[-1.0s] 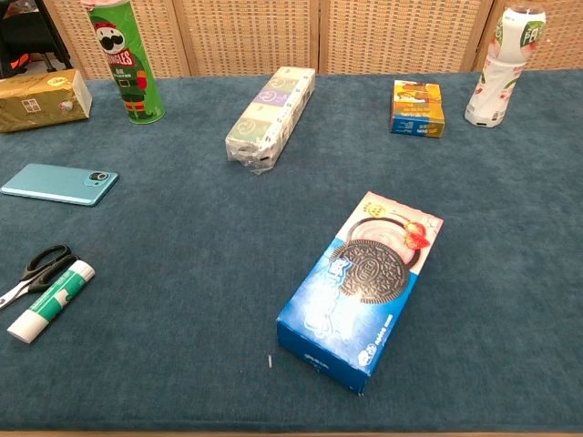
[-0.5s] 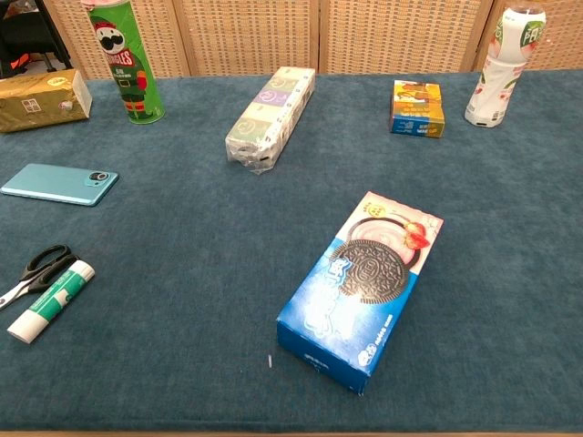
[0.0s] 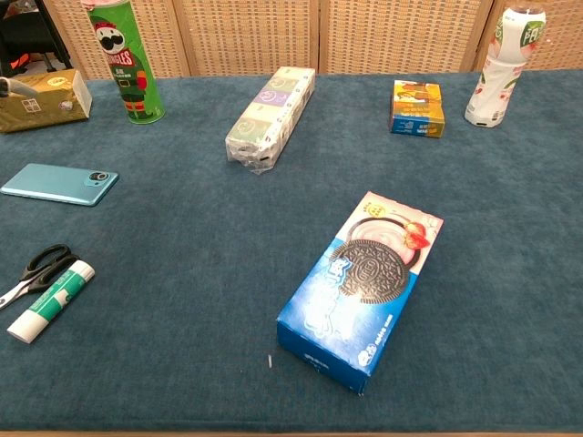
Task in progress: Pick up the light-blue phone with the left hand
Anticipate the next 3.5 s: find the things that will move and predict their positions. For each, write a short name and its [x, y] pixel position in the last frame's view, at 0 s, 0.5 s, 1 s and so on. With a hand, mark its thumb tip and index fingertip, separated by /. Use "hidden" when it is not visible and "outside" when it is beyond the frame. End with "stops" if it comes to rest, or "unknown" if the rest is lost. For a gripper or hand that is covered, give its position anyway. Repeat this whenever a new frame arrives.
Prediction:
light-blue phone: [60, 185] [60, 185] [60, 185] [52, 191] [49, 189] [50, 178] [56, 170] [65, 174]
white and black robot hand: [0, 173]/[38, 94] [43, 205]/[84, 128] [59, 212]/[96, 152] [62, 215]/[85, 175] [54, 210]/[77, 178] [45, 182]/[63, 173] [59, 138]/[73, 147] [69, 133]/[102, 71]

